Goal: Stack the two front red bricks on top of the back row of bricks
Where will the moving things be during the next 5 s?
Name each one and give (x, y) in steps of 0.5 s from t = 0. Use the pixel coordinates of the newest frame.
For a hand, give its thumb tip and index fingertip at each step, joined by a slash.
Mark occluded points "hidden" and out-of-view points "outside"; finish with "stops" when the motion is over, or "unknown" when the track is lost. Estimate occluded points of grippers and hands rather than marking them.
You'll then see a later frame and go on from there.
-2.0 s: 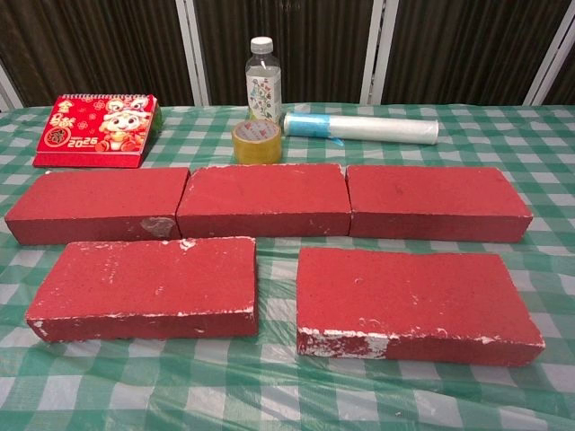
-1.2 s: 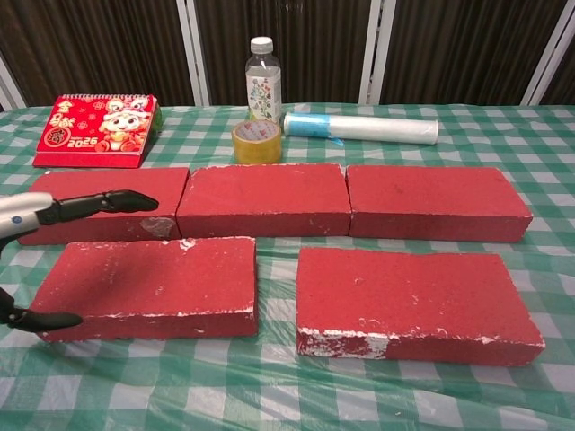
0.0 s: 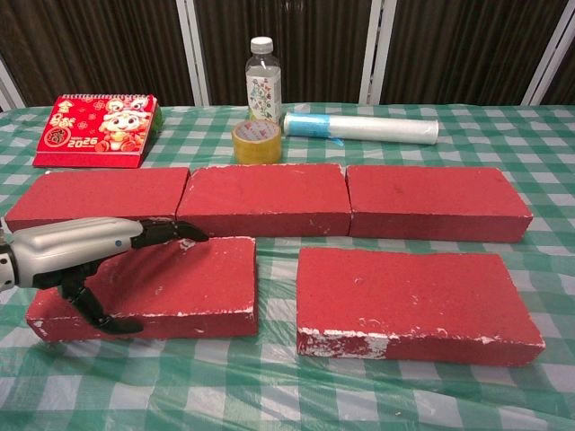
red brick with white specks: (149, 288) (143, 287) (149, 237) (160, 155) (175, 168) (174, 171) (173, 174) (177, 173) (179, 178) stops
left robot hand: (142, 328)/(208, 239) (127, 326)/(190, 235) (134, 273)/(196, 182) (152, 180)/(194, 104) (167, 190)/(209, 119) (167, 193)/(210, 124) (166, 198)/(209, 128) (169, 196)/(211, 131) (170, 199)/(214, 134) (149, 197)/(197, 125) (80, 217)/(120, 131)

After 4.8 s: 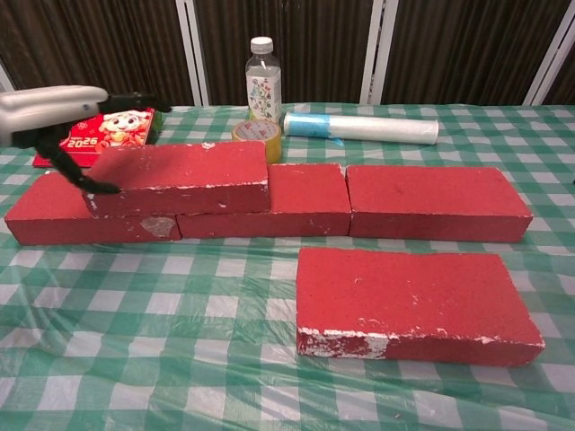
red brick with large white patch: (413, 305) (413, 305) (413, 305) (406, 304) (402, 241) (403, 157) (386, 147) (372, 157) (369, 163) (367, 167) (365, 170)
left robot hand: (119, 190)/(171, 110) (20, 256)/(45, 163) (0, 272)/(26, 177) (0, 272)/(25, 176) (0, 271)/(19, 175) (0, 267)/(10, 171) (0, 264)/(5, 167) (0, 264)/(4, 167) (0, 267)/(7, 170) (0, 270)/(8, 173) (0, 272)/(10, 175)
right robot hand: (573, 292)/(573, 182) (510, 346)/(456, 227) (452, 360)/(396, 246) (422, 352)/(378, 249) (422, 283)/(372, 188) (424, 189)/(374, 110) (405, 172)/(361, 107) (389, 180)/(349, 119) (383, 186)/(345, 126) (381, 190)/(344, 129) (379, 193)/(342, 130)

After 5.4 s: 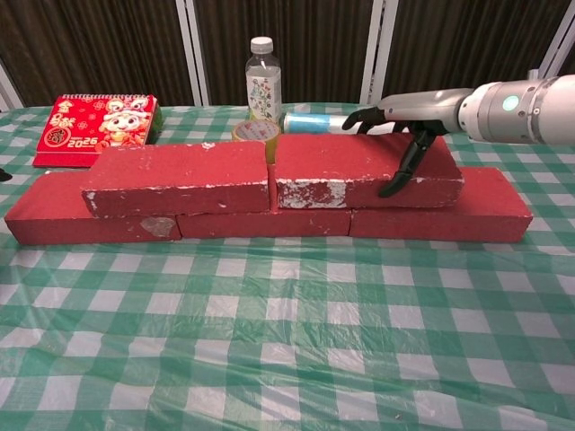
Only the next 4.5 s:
red brick with large white patch: (367, 171) (367, 173) (367, 175) (367, 176) (367, 176) (367, 176) (363, 176) (357, 176) stops
right robot hand: (380, 195)/(343, 128) (380, 198)/(343, 131) (381, 198)/(343, 133) (408, 175)/(368, 103) (475, 186)/(437, 110) (503, 206)/(468, 131) (477, 214)/(444, 142) (466, 215)/(433, 144) (476, 206)/(442, 128) (494, 192)/(456, 104)

